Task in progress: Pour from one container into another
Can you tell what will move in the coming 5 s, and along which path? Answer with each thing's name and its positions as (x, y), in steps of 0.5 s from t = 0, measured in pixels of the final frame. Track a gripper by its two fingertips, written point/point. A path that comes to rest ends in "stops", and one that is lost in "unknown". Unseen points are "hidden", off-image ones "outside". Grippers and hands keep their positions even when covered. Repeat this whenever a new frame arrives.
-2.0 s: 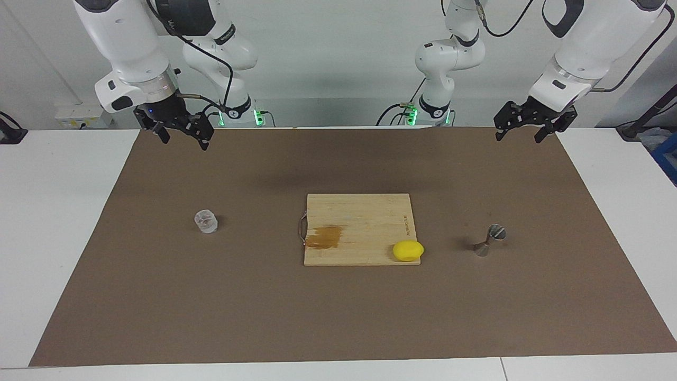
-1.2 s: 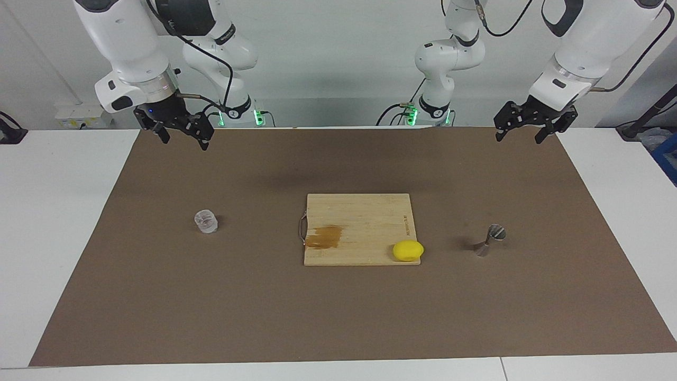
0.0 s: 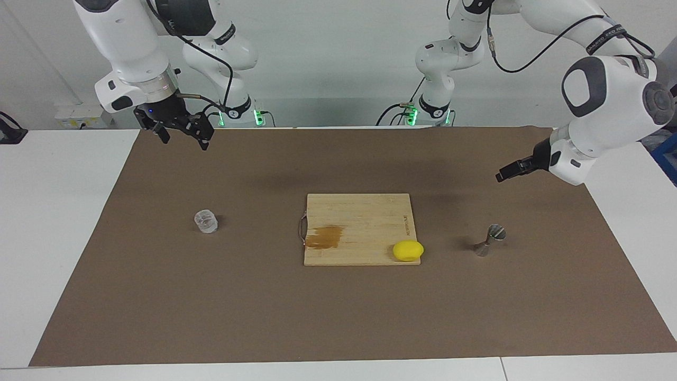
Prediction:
metal jigger: (490, 240) (490, 240) (490, 240) (490, 240) (490, 240) (490, 240) (490, 240) (490, 240) (489, 240) (486, 239) (469, 233)
robot's left gripper: (499, 178)/(525, 171) (525, 206)/(523, 183) (521, 221)/(505, 195) (520, 230)/(498, 205) (520, 237)/(496, 212) (514, 240)/(490, 215) (512, 243)/(487, 219) (510, 244)/(486, 222) (507, 244)/(487, 224) (500, 241)/(488, 228) (488, 236)/(476, 222)

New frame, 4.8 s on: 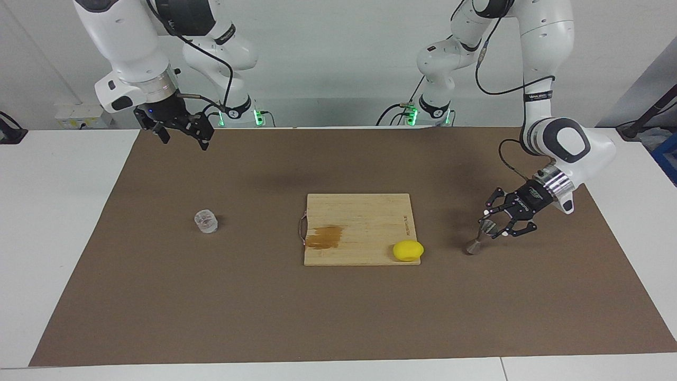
metal jigger: (481, 237) (446, 224) (407, 215) (359, 217) (333, 220) (330, 226) stops
robot's left gripper: (494, 238)/(482, 225) (466, 227)/(455, 212) (413, 216)/(404, 200) (366, 219)/(356, 204) (338, 222)/(327, 209) (335, 229)/(324, 216) (334, 229)/(324, 217) (336, 230)/(322, 213) (339, 230)/(320, 206) (350, 223)/(337, 196) (393, 223)/(391, 199)
robot's right gripper: (169, 141)/(205, 147) (169, 141)/(205, 147) (169, 141)/(205, 147) (168, 139)/(204, 146) (162, 139)/(195, 148) (167, 143)/(185, 161) (174, 167)/(176, 192) (177, 198)/(171, 226) (188, 205)/(178, 232) (196, 205)/(185, 230) (202, 214)/(191, 237)

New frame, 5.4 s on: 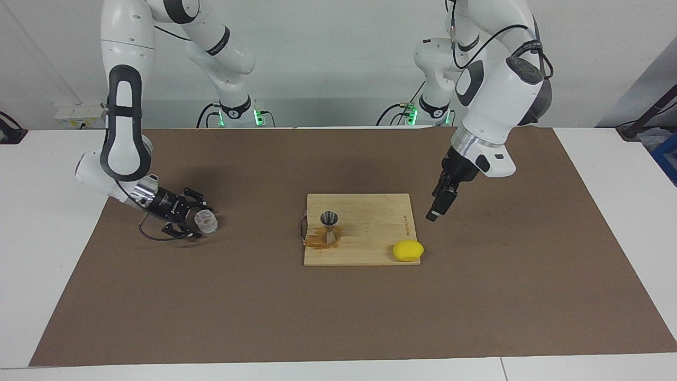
small clear glass: (206, 221) (206, 221) (208, 221) (221, 220) (246, 220) (274, 219) (299, 218) (308, 221) stops
robot's left gripper: (431, 218)/(435, 197) (480, 199)/(496, 185) (503, 185)/(529, 177) (493, 155)/(528, 154) (492, 147)/(527, 147) (499, 132)/(535, 132) stops
robot's right gripper: (212, 213)/(202, 236) (215, 216)/(206, 236) (213, 220)/(207, 233) (231, 217)/(225, 232) (253, 217)/(248, 233) (278, 218)/(275, 234) (299, 217)/(297, 233) (310, 222)/(310, 237) (311, 221)/(312, 235) (309, 216)/(313, 230) (307, 216)/(311, 230)

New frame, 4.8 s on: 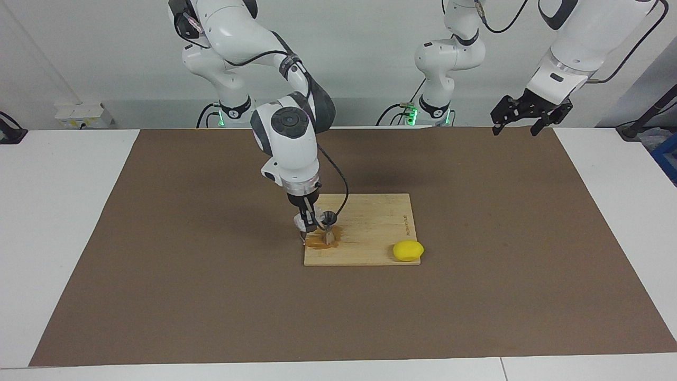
small clear glass: (309, 220) (311, 219) (314, 218) (310, 219) (276, 225) (236, 225) (216, 223) stops
robot's right gripper: (307, 216)/(311, 230) (309, 216)/(313, 230) (314, 214)/(316, 228) (307, 217)/(308, 232) (280, 224)/(278, 241) (241, 221)/(238, 237) (222, 221)/(220, 235) (218, 217)/(214, 235) (203, 209)/(196, 234) (191, 196)/(195, 218) (222, 190)/(244, 204)

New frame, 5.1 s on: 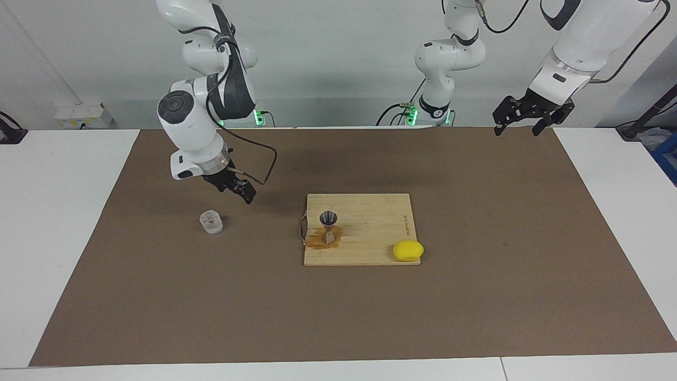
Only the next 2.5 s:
robot's right gripper: (224, 191)/(249, 202) (201, 184)/(233, 190) (175, 161)/(211, 168) (166, 150)/(201, 158) (167, 150)/(204, 155) (169, 150)/(205, 154)

